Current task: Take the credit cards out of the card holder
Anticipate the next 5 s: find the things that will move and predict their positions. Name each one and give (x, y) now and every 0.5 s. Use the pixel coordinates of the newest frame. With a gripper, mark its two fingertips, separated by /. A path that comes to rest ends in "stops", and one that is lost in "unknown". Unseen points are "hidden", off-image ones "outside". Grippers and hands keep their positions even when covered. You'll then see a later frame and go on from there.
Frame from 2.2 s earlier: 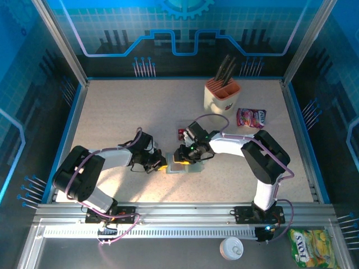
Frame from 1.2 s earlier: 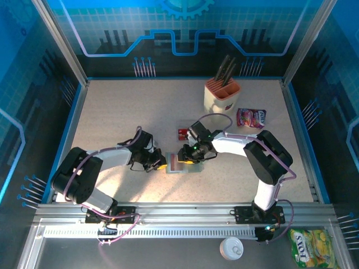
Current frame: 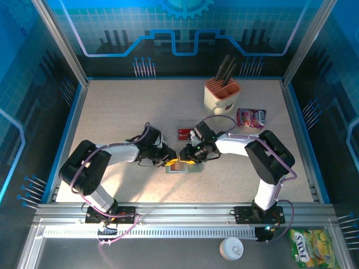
robot's left gripper: (175, 162)/(177, 160) (177, 160)/(180, 159) (186, 161)/(189, 160) (192, 162)/(196, 159) (193, 161)/(197, 159) (193, 160)/(196, 158) (186, 156)/(188, 154) (175, 155)/(177, 153) (172, 159)/(172, 159) stops
robot's right gripper: (181, 160)/(186, 162) (182, 157)/(187, 159) (191, 151)/(196, 153) (196, 151)/(200, 153) (197, 151)/(202, 153) (197, 151)/(202, 153) (193, 152)/(198, 154) (184, 157)/(189, 158) (179, 157)/(183, 158) stops

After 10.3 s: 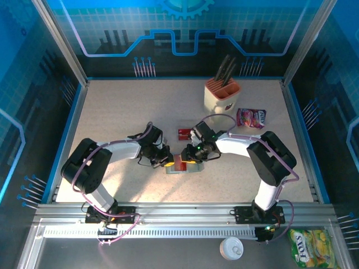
red credit card: (180, 163) (180, 163) (180, 163) (180, 163) (183, 160) (187, 157) (189, 152) (194, 147) (193, 138) (191, 129) (190, 129)
robot's left gripper: (173, 163)/(173, 163) (173, 163)/(173, 163) (173, 163)/(173, 163) (173, 163)/(173, 163) (173, 163)/(173, 163) (173, 163)/(173, 163) (175, 159)/(175, 159) (172, 151)/(174, 150) (170, 146)/(171, 146) (169, 143)/(170, 142) (167, 141)/(168, 140)
robot's right gripper: (183, 160)/(187, 161) (181, 161)/(186, 162) (182, 161)/(185, 162) (183, 162)/(185, 162) (189, 160)/(191, 160) (193, 159)/(194, 159) (191, 149)/(192, 149) (197, 147)/(198, 146) (194, 136)/(194, 136) (192, 127)/(192, 127) (191, 128)/(191, 128)

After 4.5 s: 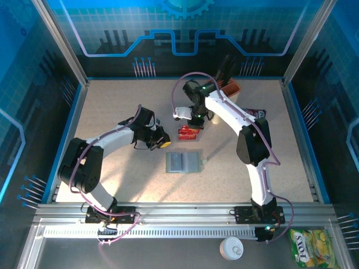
robot's left gripper: (169, 143)/(170, 143) (167, 141)/(168, 140) (168, 141)/(168, 141) (169, 140)/(169, 140) (168, 146)/(168, 146) (170, 153)/(170, 153) (168, 159)/(168, 159) stops
robot's right gripper: (192, 128)/(192, 128) (191, 128)/(191, 127) (191, 130)/(191, 127) (188, 132)/(190, 129) (186, 141)/(189, 140) (183, 148)/(186, 148) (178, 152)/(182, 153) (175, 156)/(180, 157) (173, 160)/(179, 161) (175, 161)/(181, 162) (177, 161)/(183, 162)

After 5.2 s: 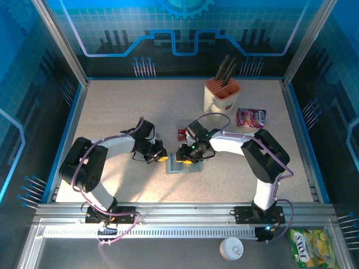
robot's left gripper: (167, 158)/(167, 158) (168, 152)/(169, 152) (171, 158)/(173, 156) (171, 160)/(175, 158) (172, 162)/(176, 159) (172, 162)/(176, 159) (172, 162)/(176, 159) (173, 162)/(176, 160) (177, 158)/(180, 157) (184, 159)/(186, 158) (186, 159)/(190, 157)
robot's right gripper: (178, 161)/(184, 162) (176, 160)/(181, 163) (178, 160)/(183, 163) (178, 160)/(184, 163) (178, 160)/(184, 163) (178, 160)/(184, 163) (179, 160)/(184, 163) (178, 160)/(184, 162) (182, 154)/(187, 156) (189, 151)/(194, 154) (191, 151)/(196, 154)

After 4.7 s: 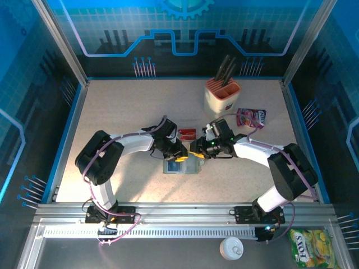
robot's left gripper: (185, 159)/(187, 158) (186, 159)/(190, 157) (188, 156)/(193, 154) (185, 157)/(190, 155) (172, 156)/(176, 153) (169, 161)/(170, 161) (168, 164)/(168, 164) stops
robot's right gripper: (189, 151)/(195, 154) (191, 151)/(196, 154) (194, 149)/(199, 151) (192, 151)/(198, 154) (182, 157)/(187, 159) (177, 160)/(183, 162) (175, 159)/(180, 161) (174, 160)/(179, 162) (174, 161)/(179, 163) stops

